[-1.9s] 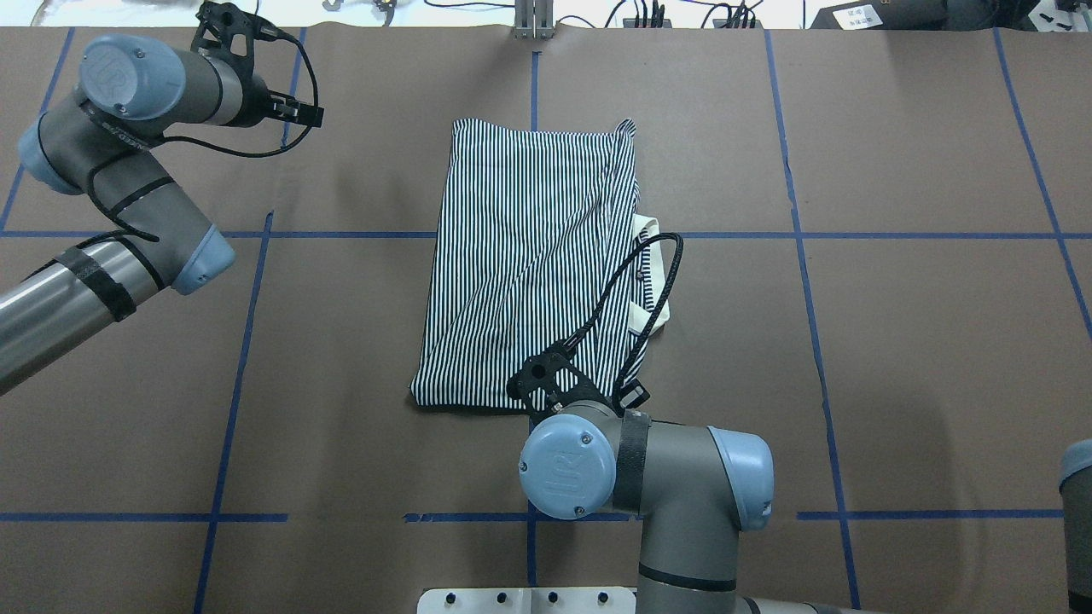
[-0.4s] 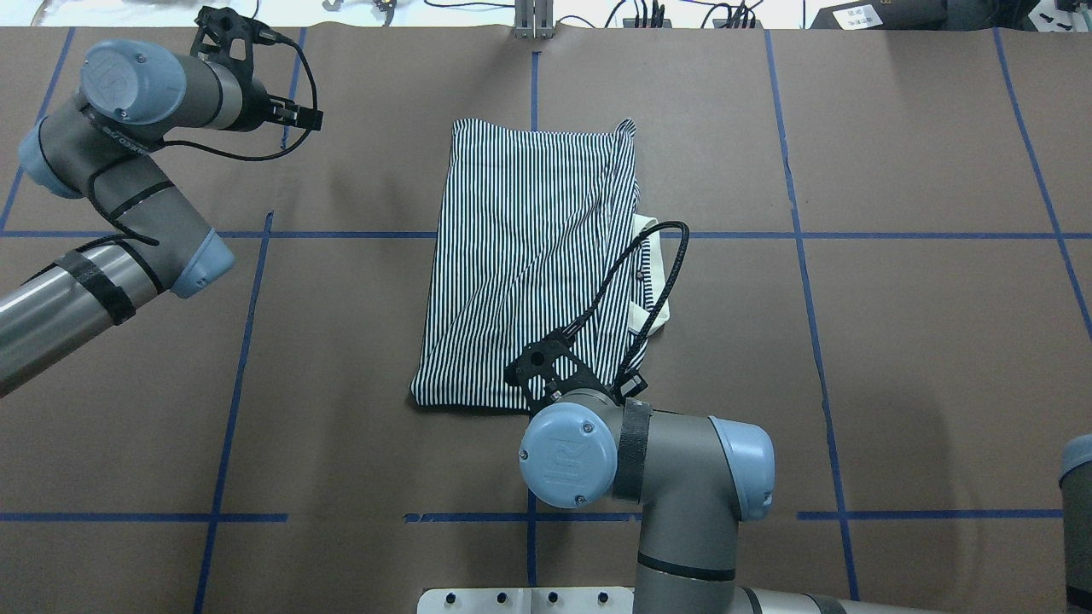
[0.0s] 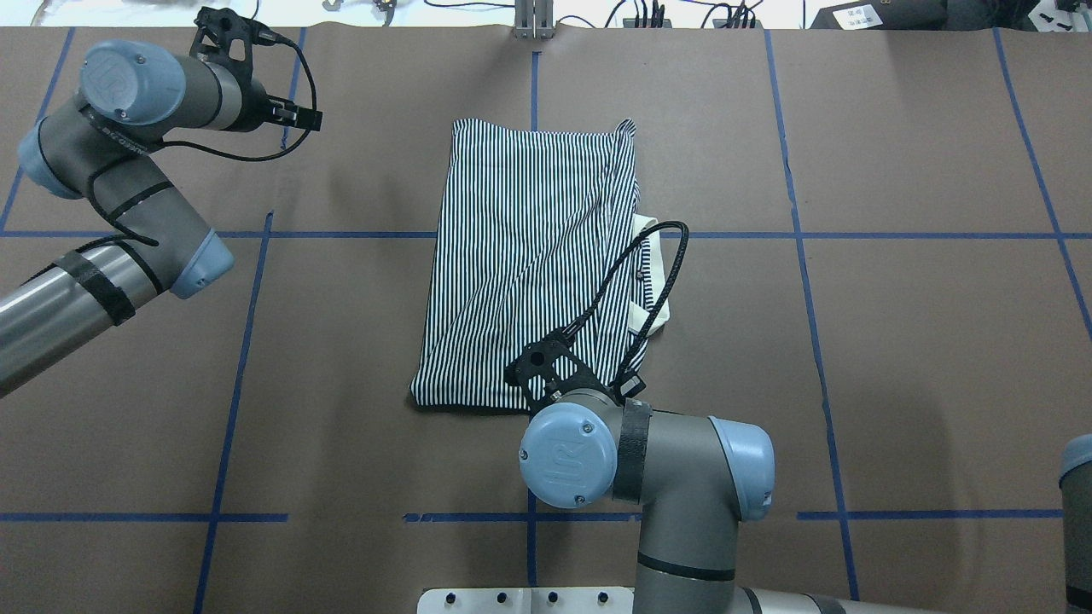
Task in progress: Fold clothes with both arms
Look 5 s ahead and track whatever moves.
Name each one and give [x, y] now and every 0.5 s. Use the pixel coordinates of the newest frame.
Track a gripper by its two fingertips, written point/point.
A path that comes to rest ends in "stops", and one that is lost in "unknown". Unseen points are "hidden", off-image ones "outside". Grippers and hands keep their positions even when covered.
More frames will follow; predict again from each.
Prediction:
black-and-white striped shirt: [536, 271] [536, 271] [543, 275] [549, 279] [549, 280] [549, 280] [549, 280] [549, 280] [551, 280] [559, 282] [567, 285]
robot's right gripper: [595, 404]/[606, 396] [605, 394]/[606, 393] [661, 404]/[663, 403] [673, 427]/[690, 416] [626, 383]/[685, 351] [609, 338]/[652, 318] [621, 337]/[643, 326] [637, 337]/[639, 336] [657, 335]/[657, 335] [692, 343]/[693, 343] [676, 330]/[704, 317]

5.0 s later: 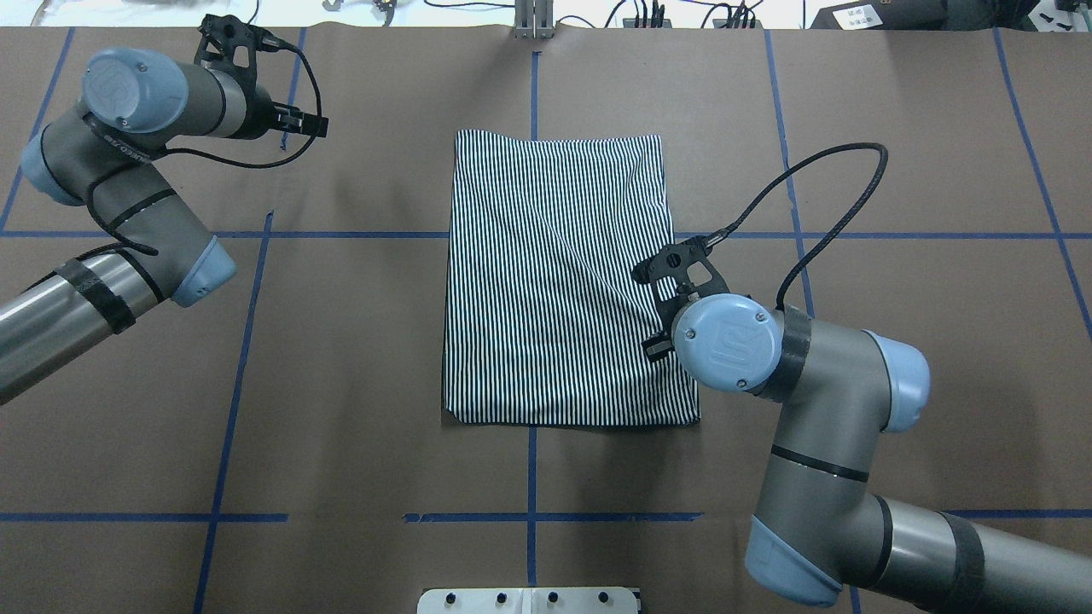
robot's left gripper: [271, 112]/[326, 127] [295, 148]/[349, 152] [371, 276]/[429, 265] [420, 376]/[475, 358] [438, 390]/[471, 378] [437, 391]/[469, 379] [441, 395]/[473, 384] [454, 398]/[474, 391] [465, 395]/[467, 395] stops
robot's right gripper: [675, 329]/[704, 316] [658, 325]/[720, 312] [675, 304]/[733, 317] [675, 297]/[733, 314] [675, 296]/[733, 313] [676, 296]/[734, 313] [677, 296]/[735, 313] [678, 297]/[735, 314] [666, 299]/[719, 322] [631, 333]/[671, 357] [622, 363]/[662, 386]

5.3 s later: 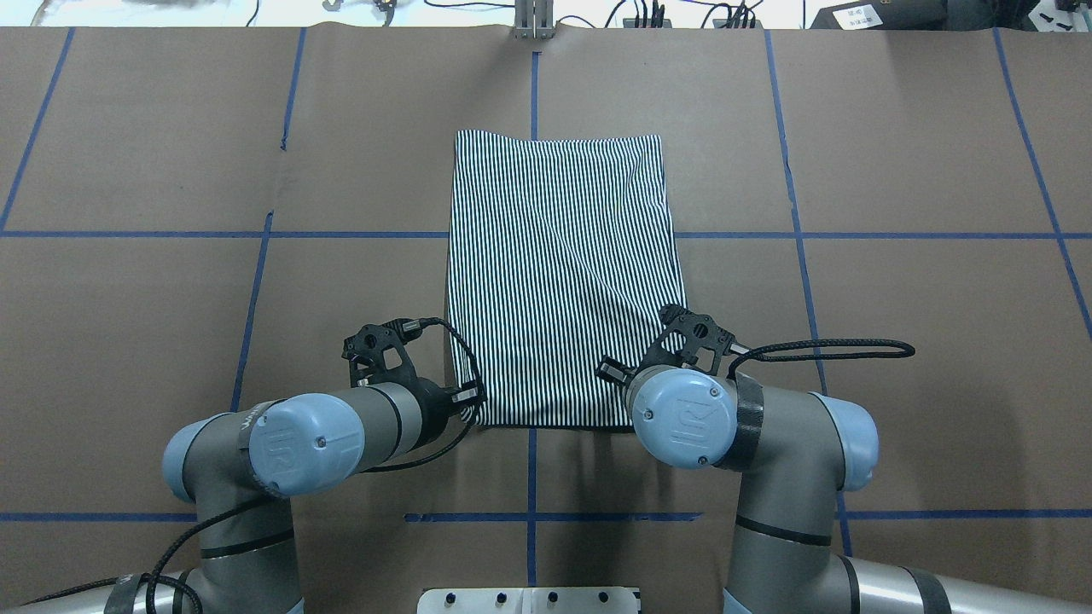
black-and-white striped shirt: [567, 285] [567, 285] [567, 285] [567, 285] [567, 285] [567, 285] [563, 289] [545, 324] [524, 363] [521, 348] [517, 338]
robot's left gripper: [469, 394]/[471, 394] [470, 395]/[472, 394] [470, 395]/[472, 394] [470, 395]/[472, 394] [470, 395]/[472, 394] [471, 395]/[473, 394] [475, 393]/[477, 392] [452, 406]/[455, 406] [413, 425]/[416, 424] [413, 340]/[416, 340] [405, 285]/[407, 284]
robot's right gripper: [622, 375]/[662, 397] [625, 385]/[663, 405] [627, 388]/[663, 407] [630, 391]/[660, 407] [634, 394]/[655, 404] [632, 392]/[641, 397] [631, 391]/[633, 392] [638, 396]/[641, 398] [634, 415]/[637, 417] [592, 349]/[595, 350] [571, 294]/[573, 295]

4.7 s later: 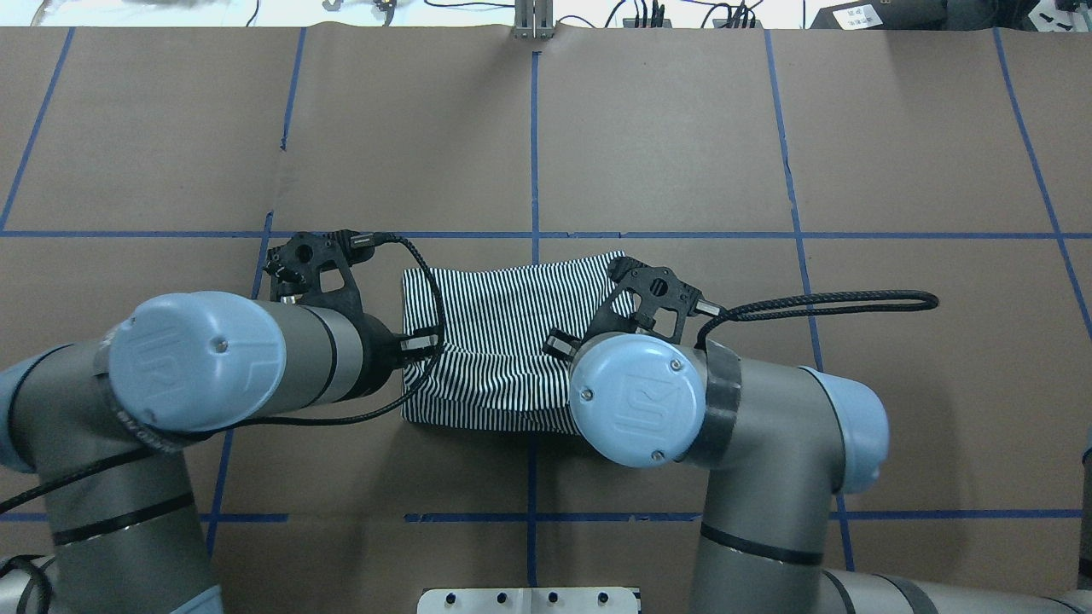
robot's left gripper: [408, 310]/[411, 309] [404, 276]/[407, 275] [399, 274]/[406, 274] [346, 232]/[403, 235] [330, 222]/[393, 228] stops
robot's right gripper: [579, 316]/[582, 318] [571, 286]/[573, 287] [572, 282]/[575, 283] [530, 267]/[573, 280] [522, 310]/[585, 310] [537, 320]/[597, 311] [530, 321]/[591, 311] [532, 330]/[593, 318] [557, 300]/[616, 287] [585, 229]/[643, 216] [550, 232]/[610, 223]

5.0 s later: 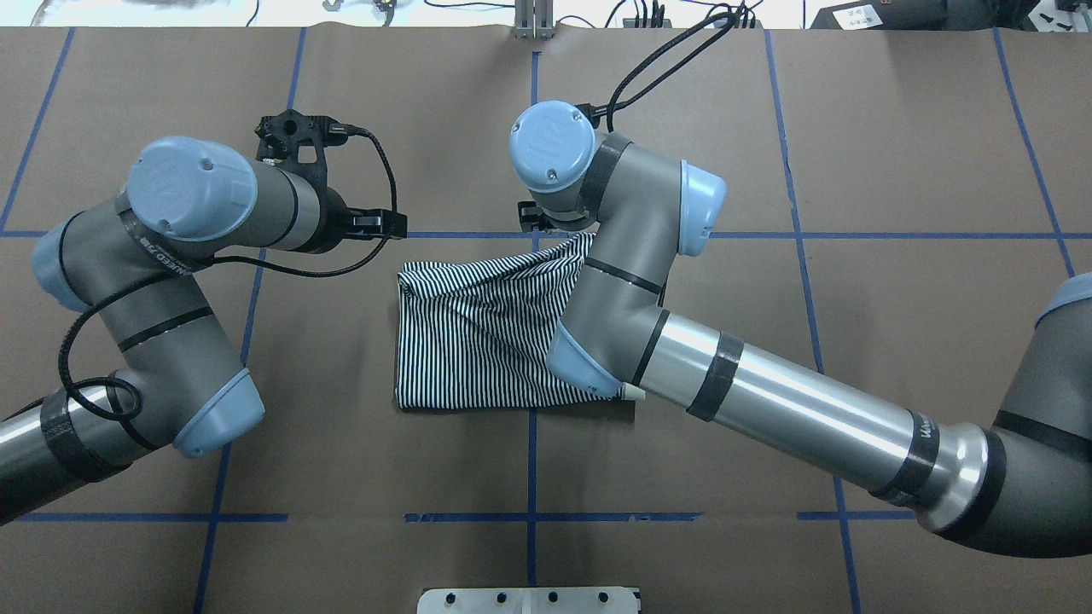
black-and-white striped shirt: [517, 329] [517, 329] [517, 329] [517, 329] [517, 329] [517, 329] [517, 329] [515, 313] stops
robot's left gripper: [334, 229]/[397, 231] [334, 229]/[397, 231] [334, 229]/[398, 230] [335, 229]/[398, 231] [337, 235]/[400, 235] [378, 294]/[440, 294] [389, 315]/[450, 314] [378, 246]/[436, 245] [328, 166]/[386, 171] stops
robot's right gripper: [549, 233]/[609, 224] [526, 300]/[586, 289] [540, 323]/[600, 310] [563, 276]/[620, 264] [598, 204]/[656, 192] [590, 171]/[652, 162] [594, 172]/[657, 163] [601, 177]/[663, 167] [606, 183]/[669, 173] [583, 234]/[648, 232] [548, 347]/[615, 352]

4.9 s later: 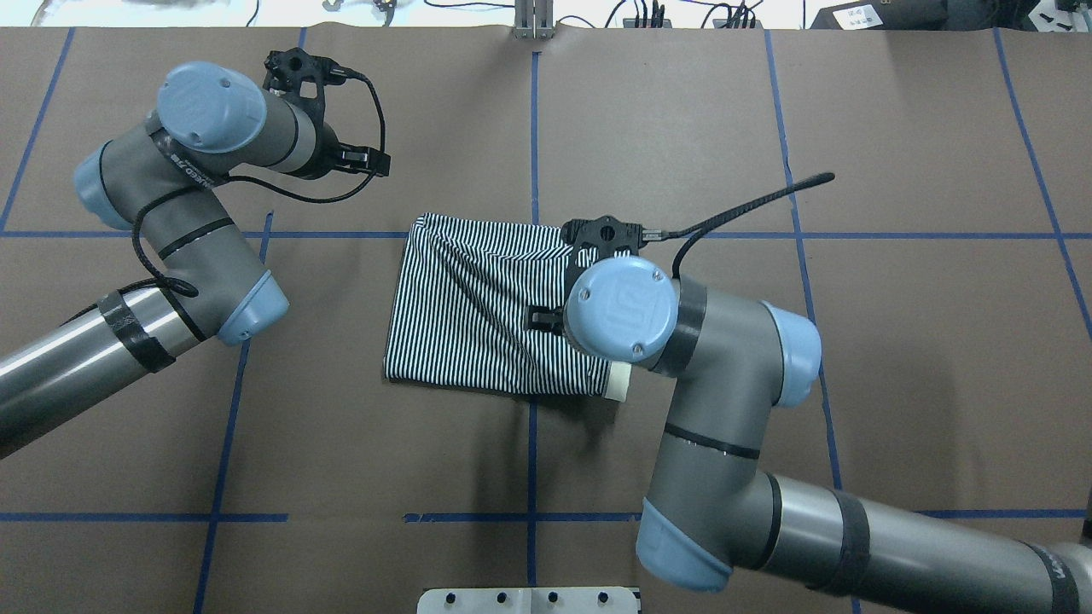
robot's left gripper: [323, 161]/[381, 169] [323, 161]/[381, 169] [322, 161]/[380, 169] [315, 163]/[375, 172] [161, 158]/[231, 184] outside outside outside outside outside outside
robot's right gripper: [552, 322]/[619, 326] [560, 384]/[625, 387] [560, 397]/[624, 399] [577, 344]/[645, 343] [785, 199]/[858, 181] outside outside outside outside outside outside

